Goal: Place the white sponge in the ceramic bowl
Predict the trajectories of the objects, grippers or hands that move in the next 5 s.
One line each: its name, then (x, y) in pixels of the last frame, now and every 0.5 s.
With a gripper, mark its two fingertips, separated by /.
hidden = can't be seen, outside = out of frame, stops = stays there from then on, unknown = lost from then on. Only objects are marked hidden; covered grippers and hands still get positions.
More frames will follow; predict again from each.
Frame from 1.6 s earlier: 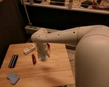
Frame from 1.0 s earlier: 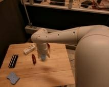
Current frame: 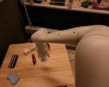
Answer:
robot's right gripper: (39, 57)/(49, 56) (39, 57)/(49, 56) (32, 60)/(43, 56) (22, 66)/(32, 59) (16, 71)/(25, 62) (14, 74)/(21, 64) (14, 74)/(21, 64) (4, 82)/(13, 70) (0, 86)/(10, 74) (2, 86)/(11, 75) (5, 86)/(14, 75)

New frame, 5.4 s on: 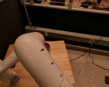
blue-grey sponge: (13, 78) (13, 78) (13, 78) (13, 78) (13, 78) (13, 78) (14, 78) (14, 77) (14, 74) (17, 68) (21, 61)
robot's right gripper: (6, 84)/(15, 74) (5, 85)/(15, 75) (5, 85)/(15, 75) (5, 84)/(15, 74) (6, 83)/(16, 74) (7, 83)/(16, 73) (10, 81)/(15, 75) (10, 79)/(13, 75) (12, 74)/(15, 70) (16, 68)/(18, 65) (19, 61)/(22, 58)

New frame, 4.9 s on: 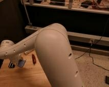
blue-grey sponge: (21, 62) (24, 56) (28, 53) (32, 49) (36, 48) (40, 47) (42, 46) hidden hidden hidden (45, 48)
robot's right gripper: (18, 62)/(21, 59) (22, 56)/(24, 54) (26, 52)/(28, 49) (31, 48)/(33, 46) (35, 48)/(37, 46) (38, 46)/(40, 45) (40, 47)/(45, 44) (41, 48)/(49, 42) (40, 50)/(48, 43) (41, 49)/(49, 43) (42, 47)/(52, 43)

